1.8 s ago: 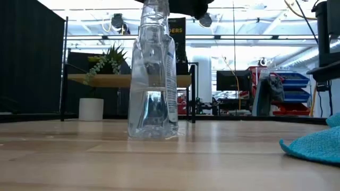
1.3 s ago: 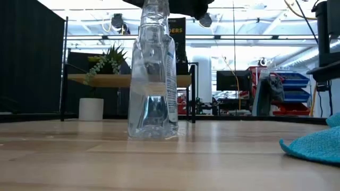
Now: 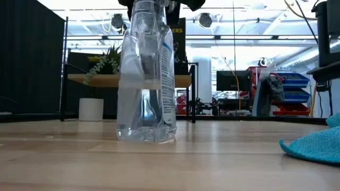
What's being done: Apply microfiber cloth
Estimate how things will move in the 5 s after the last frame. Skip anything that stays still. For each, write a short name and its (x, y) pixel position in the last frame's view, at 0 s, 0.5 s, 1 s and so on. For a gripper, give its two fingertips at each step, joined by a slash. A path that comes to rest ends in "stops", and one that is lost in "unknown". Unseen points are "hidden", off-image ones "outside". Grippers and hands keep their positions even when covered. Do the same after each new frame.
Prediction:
black smartphone: (163, 3) (163, 8) (163, 9) (164, 8) (164, 7) (165, 6) (162, 7) (163, 8) (163, 9) (163, 10) (156, 5)
left gripper: (148, 8)/(155, 7) (147, 15)/(154, 14) (148, 16)/(154, 15) (148, 15)/(155, 14) (148, 14)/(155, 13) (148, 14)/(155, 13) (147, 14)/(154, 13) (147, 14)/(154, 13) (148, 15)/(155, 14) (148, 15)/(155, 14) (134, 15)/(142, 13)

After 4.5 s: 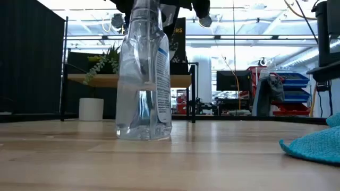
clear glass cleaner spray bottle: (144, 73) (148, 71) (159, 71) (159, 71) (159, 71) (159, 71) (200, 73) (209, 73) stops
black smartphone: (163, 10) (156, 5) (127, 2) (64, 1) hidden (66, 58) (144, 87) (156, 88) (157, 98) (169, 105) (171, 109)
left gripper: (148, 15)/(155, 14) (134, 15)/(142, 13) (129, 10)/(135, 5) outside outside (28, 89)/(40, 85) (126, 110)/(127, 106) (137, 110)/(139, 106) (134, 115)/(137, 111) (141, 119)/(142, 114) (144, 122)/(144, 117)
right gripper: outside outside outside outside (296, 36)/(326, 24) (301, 59)/(337, 49) (301, 59)/(337, 49) (289, 55)/(316, 46) (287, 68)/(309, 61) (284, 80)/(307, 72) (290, 87)/(318, 78)

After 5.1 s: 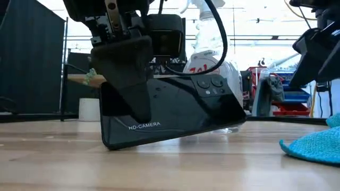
black smartphone: (171, 110) (173, 114) (175, 119) (176, 121) (181, 121) (183, 122) (186, 131) (178, 135) (177, 141) stops
turquoise microfiber cloth: (325, 143) (325, 143) (325, 143) (327, 144) (330, 129) (332, 122) (327, 124) (318, 122) (290, 120) (234, 118) (211, 121)
left gripper: (144, 123)/(144, 117) (146, 124)/(146, 118) (148, 125)/(147, 119) (149, 125)/(148, 120) (154, 122)/(152, 118) (151, 117)/(150, 114) (144, 121)/(145, 116) (133, 117)/(138, 112) (134, 113)/(139, 108) (138, 115)/(143, 107) (141, 115)/(146, 107)
right gripper: (292, 88)/(320, 80) (304, 94)/(327, 89) (316, 100)/(334, 99) outside outside outside outside outside outside (171, 97)/(176, 101) (173, 106)/(179, 111)

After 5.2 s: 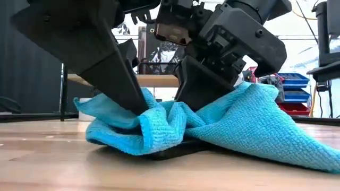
clear glass cleaner spray bottle: hidden hidden (223, 75) (226, 75) (232, 75) hidden hidden hidden (234, 75) hidden hidden
black smartphone: (177, 141) (181, 140) (185, 140) (186, 140) (187, 140) (187, 140) (184, 141) (182, 141) (182, 141) (176, 145) (180, 146)
turquoise microfiber cloth: (211, 125) (224, 109) (236, 94) (242, 107) (256, 121) (248, 115) (239, 115) (254, 112) (261, 111) (228, 120) (239, 123)
left gripper: (142, 114)/(147, 107) (145, 106)/(150, 100) (147, 99)/(152, 93) (144, 139)/(150, 132) (146, 138)/(150, 132) (146, 139)/(150, 132) (142, 140)/(147, 133) (140, 140)/(145, 133) (139, 139)/(144, 133) (100, 140)/(127, 130) (103, 143)/(126, 133)
right gripper: (175, 112)/(180, 118) (190, 93)/(195, 98) (206, 74)/(210, 77) (196, 87)/(201, 92) (229, 116)/(236, 121) (201, 98)/(206, 104) (181, 89)/(187, 95) (209, 96)/(214, 101) (227, 101)/(232, 106) (177, 97)/(183, 103) (187, 107)/(193, 114)

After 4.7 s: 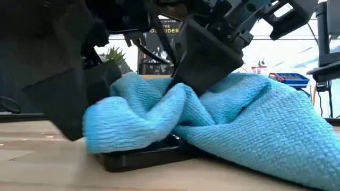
black smartphone: (172, 147) (186, 145) stops
turquoise microfiber cloth: (224, 124) (250, 123) (244, 114) (239, 104) (234, 94) (236, 115) (249, 130) (273, 110) (270, 106) (255, 82) (239, 53)
left gripper: (74, 141)/(115, 128) (123, 145)/(133, 136) (124, 144)/(134, 136) (126, 144)/(134, 135) (127, 143)/(135, 135) (128, 143)/(135, 135) (128, 143)/(136, 135) (130, 143)/(137, 135) (124, 116)/(131, 111) (159, 91)/(164, 87) (204, 68)/(208, 64)
right gripper: (168, 97)/(174, 104) (200, 113)/(206, 120) (196, 95)/(202, 102) (192, 78)/(199, 83) (189, 60)/(195, 65) (188, 90)/(195, 97) (229, 113)/(235, 121) (268, 99)/(273, 105) (254, 93)/(259, 99) (243, 60)/(249, 64) (235, 19)/(245, 20)

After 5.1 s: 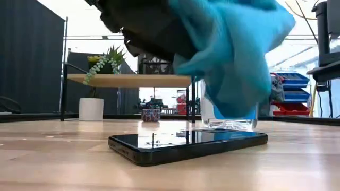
turquoise microfiber cloth: (236, 47) (240, 37) (231, 69) (197, 109) (192, 108) (188, 107) (190, 99) (197, 87) (202, 92) (207, 100) (209, 108)
left gripper: (214, 64)/(217, 59) (225, 42)/(229, 37) (219, 27)/(222, 23) (196, 27)/(201, 22) (182, 58)/(187, 53) (167, 90)/(173, 85) (155, 114)/(161, 108) (145, 134)/(150, 127) (151, 137)/(152, 132) (161, 137)/(157, 133) (168, 138)/(161, 135)
right gripper: (234, 11)/(244, 12) (237, 4)/(247, 6) (230, 14)/(238, 16) (220, 33)/(226, 38) (222, 42)/(228, 46) (223, 50)/(230, 54) (226, 46)/(232, 50) (229, 33)/(235, 37) (236, 59)/(243, 64) (243, 95)/(251, 101) (250, 117)/(258, 123)

